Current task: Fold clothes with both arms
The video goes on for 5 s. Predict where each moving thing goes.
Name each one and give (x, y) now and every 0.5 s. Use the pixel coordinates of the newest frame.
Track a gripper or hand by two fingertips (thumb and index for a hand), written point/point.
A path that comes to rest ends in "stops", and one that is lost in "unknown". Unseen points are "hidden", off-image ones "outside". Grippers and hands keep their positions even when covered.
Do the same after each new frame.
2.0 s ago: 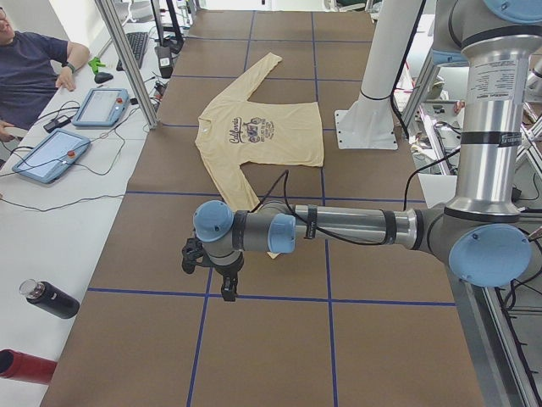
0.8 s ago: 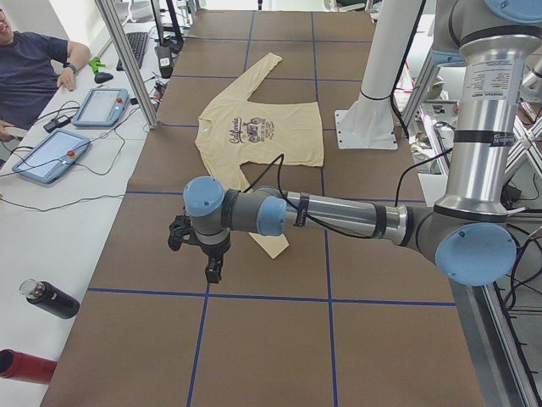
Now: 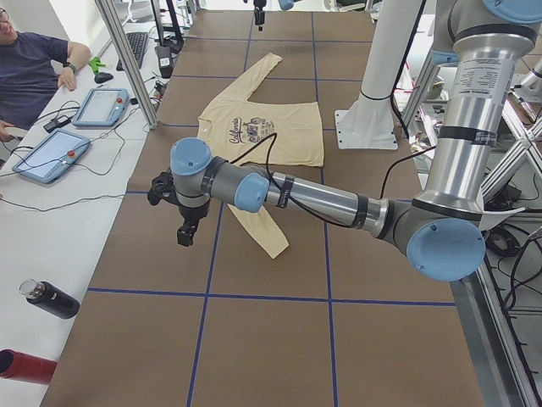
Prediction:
robot's left gripper: (190, 242)/(203, 216) (199, 243)/(211, 217) stops
robot's right gripper: (261, 34)/(257, 28) (268, 48)/(266, 42) (273, 53)/(270, 46) (273, 56)/(270, 49) (272, 59)/(269, 52) (273, 59)/(270, 52) (274, 58)/(272, 54) (273, 57)/(272, 55) (270, 52)/(270, 52) (262, 51)/(262, 51) (245, 58)/(245, 58)

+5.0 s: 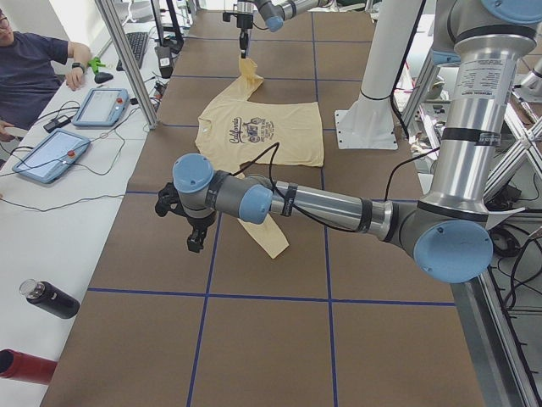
robot's left gripper: (200, 246)/(211, 220) (201, 248)/(212, 221) (201, 254)/(212, 227) (201, 258)/(211, 230) (200, 257)/(210, 229) (198, 256)/(208, 228) (197, 255)/(207, 228) (194, 249)/(204, 222) (211, 247)/(215, 220) (244, 244)/(243, 220) (267, 248)/(265, 225)
robot's right gripper: (244, 59)/(244, 59) (232, 59)/(232, 59) (222, 90)/(222, 90) (221, 114)/(221, 114) (221, 123)/(221, 122) (221, 129)/(222, 129) (221, 131)/(223, 125) (226, 121)/(230, 114) (242, 101)/(245, 92) (262, 77)/(261, 66) (270, 67)/(268, 56)

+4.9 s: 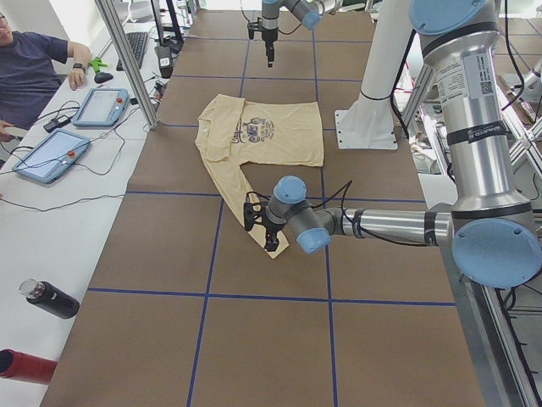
yellow long-sleeve shirt: (252, 148) (252, 148) (252, 148) (252, 148) (252, 147) (252, 146) (252, 142) (252, 137) (253, 135) stops
robot's left gripper: (266, 247)/(264, 224) (274, 258)/(271, 236) (276, 262)/(274, 242) (275, 257)/(274, 247) (275, 243)/(275, 243) (280, 216)/(280, 215) (258, 172)/(258, 171) (231, 110)/(231, 110) (234, 85)/(234, 85) (237, 95)/(237, 95) (242, 98)/(242, 97)

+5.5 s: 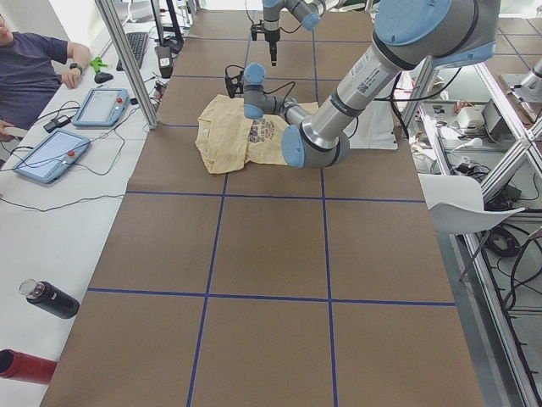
hand on the left: (14, 125)/(15, 138) (14, 125)/(15, 138) (14, 125)/(15, 138) (44, 107)/(48, 117) (83, 84)/(91, 88) (101, 71)/(112, 74) stops
hand on the right: (62, 81)/(69, 88) (62, 81)/(69, 88) (60, 80)/(67, 87) (49, 61)/(51, 63) (34, 37)/(32, 31) (26, 25)/(22, 16) stops
robot's left gripper: (246, 97)/(243, 87) (252, 108)/(247, 89) (262, 116)/(256, 97) (273, 123)/(268, 103) (275, 132)/(270, 112) (275, 137)/(270, 117) (275, 137)/(270, 117) (275, 137)/(270, 117) (275, 137)/(270, 117) (277, 146)/(272, 126) (298, 165)/(292, 147)
robot's right gripper: (274, 66)/(273, 55) (275, 69)/(275, 60) (287, 82)/(287, 74) (305, 98)/(304, 89) (313, 106)/(311, 96) (315, 107)/(314, 98) (315, 107)/(314, 100) (315, 108)/(314, 101) (316, 105)/(316, 105) (315, 103)/(315, 102) (313, 102)/(313, 102)

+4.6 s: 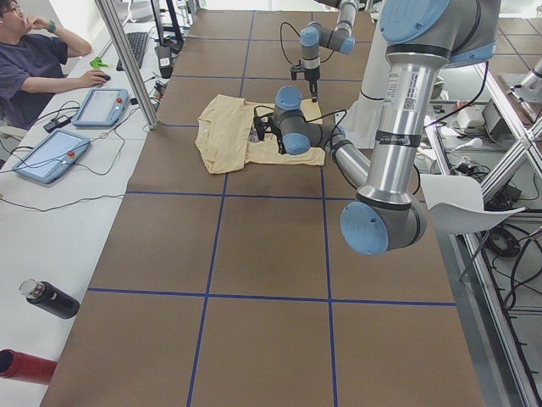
yellow long-sleeve shirt: (253, 133) (253, 133) (253, 133) (253, 133) (253, 133) (253, 133) (253, 132) (254, 131) (263, 128) (266, 127) (256, 128)
robot's left gripper: (279, 151)/(274, 132) (304, 166)/(298, 149) (322, 168)/(316, 152) (326, 168)/(321, 156) (325, 166)/(322, 159) (323, 161)/(323, 161) (321, 156)/(321, 156) (326, 151)/(326, 151) (345, 144)/(345, 144) (334, 132)/(334, 132) (293, 122)/(293, 122)
robot's right gripper: (314, 102)/(314, 102) (313, 102)/(313, 102) (312, 101)/(312, 101) (311, 101)/(311, 101) (310, 101)/(310, 100) (310, 100)/(310, 100) (311, 99)/(311, 99) (316, 92)/(316, 92) (327, 86)/(327, 86) (312, 82)/(312, 82) (288, 74)/(288, 74)

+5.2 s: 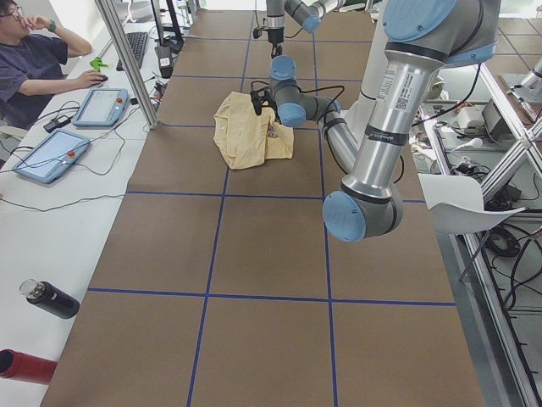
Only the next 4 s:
robot's left gripper: (279, 120)/(279, 120) (252, 122)/(252, 122) (234, 127)/(234, 127) (224, 137)/(224, 137) (218, 144)/(218, 144) (215, 153)/(215, 153) (214, 147)/(214, 147) (215, 144)/(215, 144) (218, 146)/(215, 132)
robot's right gripper: (279, 72)/(279, 72) (255, 65)/(255, 65) (240, 74)/(240, 74) (232, 83)/(232, 83) (227, 88)/(227, 88) (227, 88)/(227, 88) (227, 89)/(227, 89) (227, 90)/(227, 89) (225, 90)/(229, 85)

